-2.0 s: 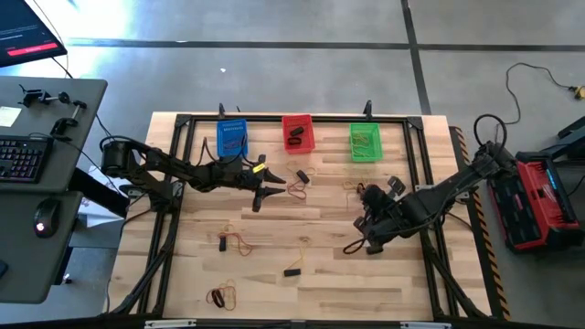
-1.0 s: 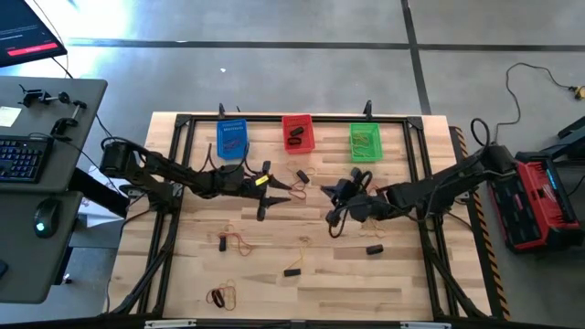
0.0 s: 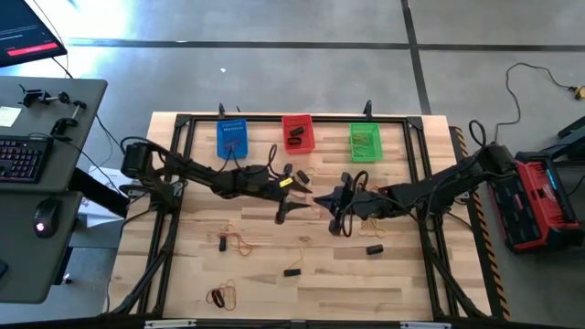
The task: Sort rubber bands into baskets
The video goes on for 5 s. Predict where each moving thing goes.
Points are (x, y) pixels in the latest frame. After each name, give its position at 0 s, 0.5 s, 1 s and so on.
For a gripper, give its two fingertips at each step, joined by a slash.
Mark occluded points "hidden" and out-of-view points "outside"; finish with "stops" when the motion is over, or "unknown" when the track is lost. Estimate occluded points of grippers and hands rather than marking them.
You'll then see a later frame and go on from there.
red rubber band: (313, 207) (312, 209) (312, 209) (304, 195) (282, 171) (264, 146) (250, 134) (244, 136) hidden hidden hidden
robot's left gripper: (312, 194)/(311, 206) (316, 202)/(315, 208) (315, 201)/(315, 201) (309, 188)/(309, 188) (283, 157)/(283, 157) (259, 136)/(259, 136) (239, 118)/(239, 118) (233, 123)/(233, 123) (229, 131)/(229, 131) (228, 133)/(228, 133) (231, 138)/(231, 138)
robot's right gripper: (315, 200)/(315, 200) (314, 202)/(314, 202) (314, 204)/(314, 203) (315, 198)/(318, 190) stops

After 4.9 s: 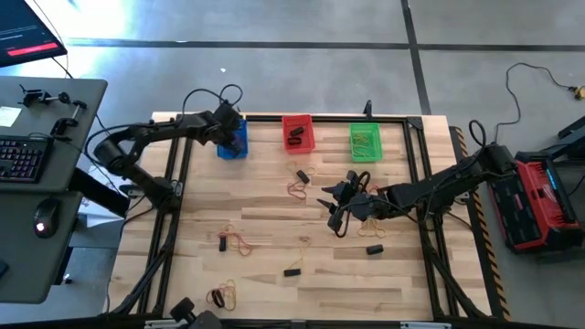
robot's left gripper: (230, 138)/(230, 138) (234, 140)/(235, 140) (233, 134)/(236, 138) (232, 132)/(237, 137) (248, 152)/(249, 155) (239, 198)/(239, 200) (225, 240)/(225, 243) (228, 259)/(228, 262) (229, 269)/(227, 275) (237, 282)/(236, 288) (228, 278)/(228, 283)

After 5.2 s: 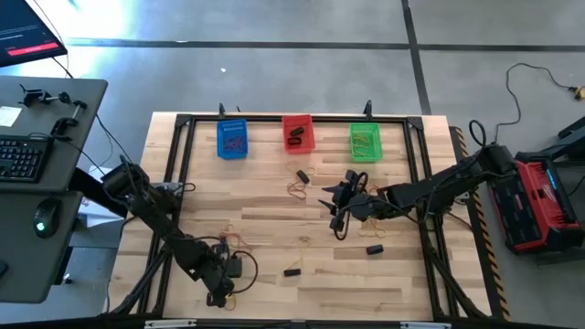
yellow rubber band: (229, 295) (229, 293) (230, 288) (233, 275) (250, 245) (272, 219) (286, 206) (293, 197) (294, 191) (297, 186) (308, 173)
robot's left gripper: (229, 278)/(228, 283) (229, 276)/(229, 276) (230, 265)/(230, 265) (234, 259)/(234, 259) (258, 236)/(258, 236) (280, 217)/(280, 217) (292, 202)/(292, 202) (295, 187)/(295, 187) (298, 184)/(298, 184) (298, 177)/(298, 181) (296, 167)/(296, 171)
robot's right gripper: (319, 200)/(322, 190) (319, 200)/(322, 190) (320, 200)/(323, 190) (320, 203)/(322, 194) (318, 206)/(320, 196) (315, 205)/(315, 205) (301, 215)/(303, 207) (294, 206)/(297, 194) (294, 191)/(296, 186) (297, 180)/(297, 179) (305, 161)/(305, 161)

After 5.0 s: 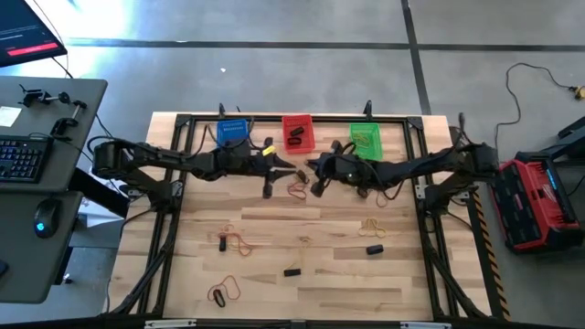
yellow rubber band: (308, 173) (348, 158) (363, 151) (367, 147) (367, 143) (366, 143) stops
robot's left gripper: (296, 167)/(296, 171) (285, 168)/(285, 172) (283, 176)/(283, 180) (283, 179)/(283, 182) (283, 176)/(283, 180) (283, 176)/(283, 180) (283, 176)/(283, 180) (283, 177)/(283, 181) stops
robot's right gripper: (305, 161)/(305, 161) (346, 132)/(346, 132) (366, 130)/(366, 130) (369, 135)/(369, 135) (366, 136)/(366, 136) (366, 144)/(367, 144) (364, 144)/(370, 142) (355, 128)/(356, 128) (337, 153)/(337, 153) (342, 203)/(342, 203) (358, 230)/(358, 229)

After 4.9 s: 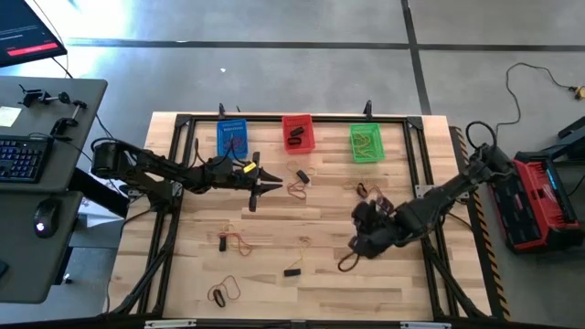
robot's right gripper: (355, 224)/(355, 223) (366, 247)/(369, 239) (375, 250)/(376, 243) (369, 246)/(369, 245) (328, 224)/(328, 224) (300, 166)/(300, 166) (304, 134)/(304, 134) (300, 136)/(300, 136) (304, 140)/(304, 140) (303, 140)/(305, 138) (298, 141)/(300, 138)

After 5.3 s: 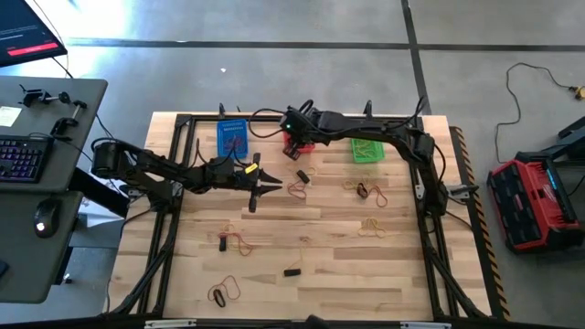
robot's left gripper: (283, 183)/(282, 187) (283, 187)/(282, 191) (282, 186)/(282, 190) (281, 176)/(281, 177) (286, 172)/(286, 172) (289, 173)/(289, 173) (290, 167)/(290, 173) (291, 168)/(291, 174) (292, 168)/(291, 174) (290, 172)/(289, 176) (287, 179)/(287, 179)
robot's right gripper: (297, 135)/(297, 135) (300, 145)/(300, 145) (317, 167)/(317, 167) (321, 180)/(321, 180) (319, 184)/(319, 184) stops

